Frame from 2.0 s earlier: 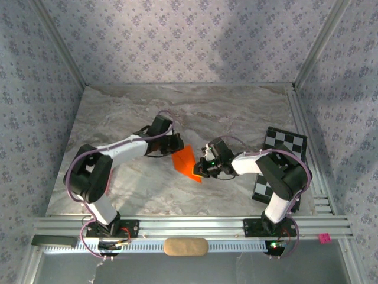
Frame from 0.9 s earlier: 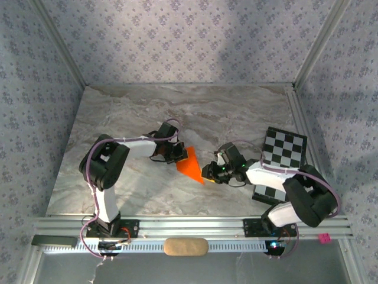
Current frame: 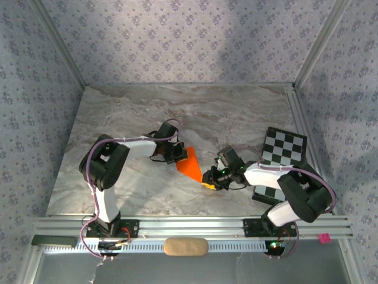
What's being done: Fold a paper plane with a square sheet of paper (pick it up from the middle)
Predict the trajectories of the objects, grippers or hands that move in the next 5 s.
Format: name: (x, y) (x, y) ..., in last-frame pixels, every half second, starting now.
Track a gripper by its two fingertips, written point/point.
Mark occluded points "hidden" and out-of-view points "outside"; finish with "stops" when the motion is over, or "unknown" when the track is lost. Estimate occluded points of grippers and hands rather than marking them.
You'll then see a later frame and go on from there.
orange folded paper: (189, 164) (188, 164) (188, 164) (189, 163) (193, 159) (202, 150) (211, 141) (217, 142) (220, 142) (218, 143) (216, 147)
robot's left gripper: (186, 158)/(187, 158) (186, 158)/(186, 158) (186, 158)/(187, 158) (186, 158)/(187, 157) (181, 146)/(187, 143) (164, 148)/(173, 145) (156, 149)/(167, 145) (149, 147)/(159, 141) stops
robot's right gripper: (202, 183)/(206, 185) (199, 179)/(203, 181) (197, 175)/(200, 178) (197, 175)/(197, 175) (201, 172)/(201, 172) (208, 164)/(209, 164) (215, 160)/(215, 160) (224, 161)/(225, 161) (228, 160)/(228, 160) (227, 160)/(228, 160) (228, 163)/(228, 163)

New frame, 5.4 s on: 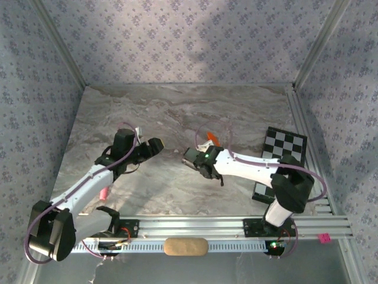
orange folded paper: (215, 150) (215, 150) (215, 151) (215, 154) (211, 158) (204, 161) (203, 161) (199, 162) (193, 164) stops
robot's left gripper: (152, 151)/(162, 145) (151, 149)/(162, 143) (149, 151)/(160, 144) (149, 151)/(159, 143) (147, 152)/(157, 143) (150, 155)/(160, 146) (155, 155)/(162, 148) (166, 156)/(169, 153) (176, 150)/(178, 148) (190, 152)/(191, 152) (187, 160)/(188, 160)
robot's right gripper: (223, 163)/(223, 163) (219, 162)/(219, 162) (223, 165)/(223, 165) (220, 166)/(220, 166) (210, 174)/(211, 173) (204, 168)/(209, 167) (205, 169)/(206, 169) (197, 172)/(197, 172) (196, 165)/(196, 165) (215, 160)/(217, 161) (210, 163)/(214, 166)

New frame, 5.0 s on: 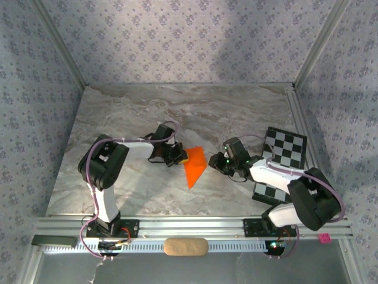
robot's left gripper: (188, 160)/(188, 160) (187, 161)/(187, 161) (187, 161)/(187, 161) (187, 161)/(187, 161) (187, 161)/(187, 161) (187, 161)/(187, 161) (187, 161)/(187, 161) (184, 156)/(189, 153) (185, 161)/(192, 162) (187, 169)/(195, 172) (188, 170)/(194, 174)
robot's right gripper: (210, 163)/(214, 166) (203, 163)/(208, 166) (202, 163)/(207, 167) (198, 161)/(202, 163) (198, 158)/(201, 160) (199, 158)/(200, 159) (198, 160)/(199, 161) (201, 158)/(201, 159) (205, 161)/(205, 161) (202, 158)/(202, 158) (201, 156)/(201, 156)

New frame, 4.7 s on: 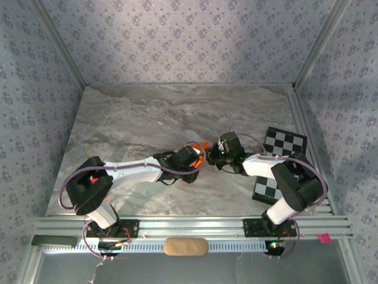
robot's left gripper: (187, 170)/(194, 174) (188, 171)/(194, 174) (189, 173)/(193, 176) (190, 173)/(192, 175) (189, 173)/(192, 174) (190, 173)/(191, 173) (188, 172)/(188, 172) (192, 172)/(192, 172) (192, 175)/(193, 175) stops
robot's right gripper: (201, 155)/(201, 155) (201, 157)/(201, 157) (201, 157)/(201, 157) (201, 157)/(201, 157) (201, 156)/(201, 156) (203, 156)/(204, 158) (215, 150)/(220, 154) (219, 151)/(223, 155) (217, 153)/(222, 157) (207, 163)/(208, 163) (199, 162)/(199, 162)

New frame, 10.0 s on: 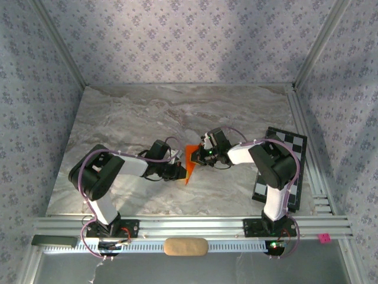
robot's left gripper: (188, 178)/(188, 178) (186, 180)/(186, 180) (186, 181)/(186, 181) (185, 181)/(186, 181) (185, 182)/(185, 182) (181, 177)/(182, 177) (193, 167)/(193, 167) (193, 173)/(194, 173) (189, 179)/(189, 179) (185, 185)/(185, 185) (189, 175)/(190, 175)

